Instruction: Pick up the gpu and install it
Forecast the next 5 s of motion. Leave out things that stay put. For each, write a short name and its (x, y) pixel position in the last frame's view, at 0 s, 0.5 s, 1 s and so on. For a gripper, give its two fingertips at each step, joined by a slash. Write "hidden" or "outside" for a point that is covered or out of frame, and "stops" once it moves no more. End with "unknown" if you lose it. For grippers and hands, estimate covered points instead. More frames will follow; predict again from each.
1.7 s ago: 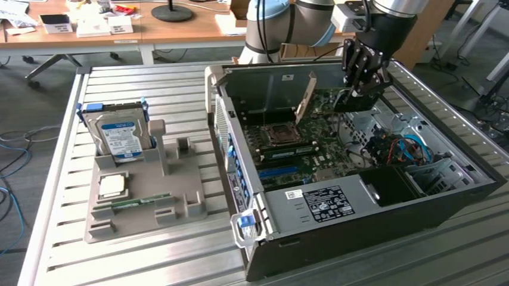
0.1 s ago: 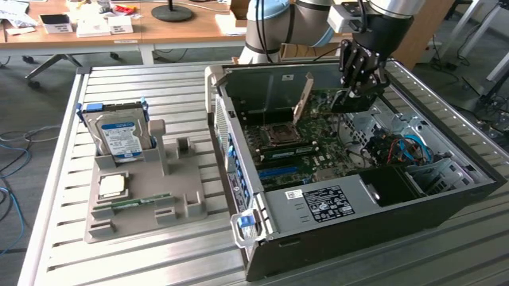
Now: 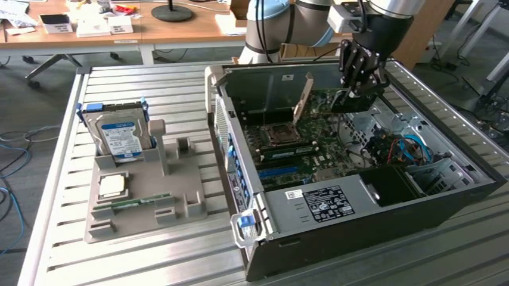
graphics card with metal bracket: (335, 101) (334, 101) (333, 103) (332, 104) (331, 107) (329, 109) (327, 112) (326, 114) stops
gripper: (343, 97)/(346, 103) (342, 97)/(346, 103) (342, 98)/(345, 104) (340, 99)/(344, 105) (337, 102)/(341, 107) (335, 104)/(339, 110) (334, 106)/(337, 112) (333, 109)/(337, 115) (332, 110)/(336, 116) stops

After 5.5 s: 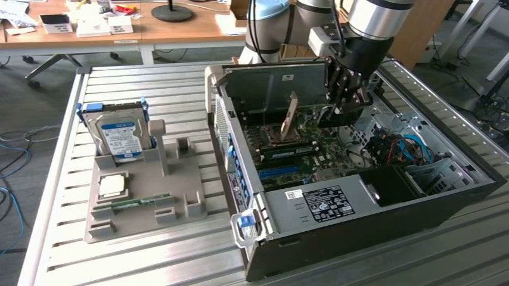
graphics card with metal bracket: (322, 117) (321, 117) (320, 117) (319, 117) (318, 117) (317, 118) (317, 118) (316, 118) (316, 119) (315, 122) (314, 125)
gripper: (329, 112)/(333, 118) (328, 112)/(331, 118) (327, 112)/(331, 118) (326, 113)/(330, 119) (326, 113)/(330, 119) (325, 113)/(329, 119) (324, 113)/(328, 119) (324, 113)/(327, 119) (323, 114)/(327, 120) (323, 116)/(327, 123) (321, 119)/(325, 125)

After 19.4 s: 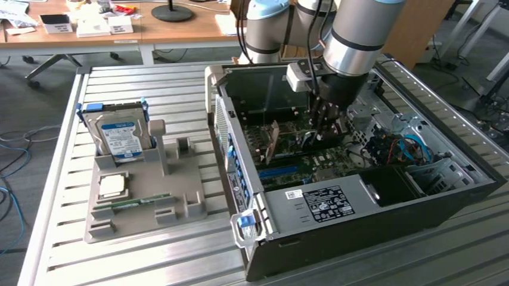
graphics card with metal bracket: (305, 141) (305, 141) (304, 142) (303, 142) (302, 142) (300, 143) (298, 143) stops
gripper: (313, 137)/(316, 143) (313, 137)/(316, 143) (312, 137)/(315, 143) (310, 137)/(313, 144) (310, 137)/(313, 144) (308, 138)/(311, 144) (306, 138)/(309, 145) (306, 138)/(309, 145) (303, 139)/(306, 145) stops

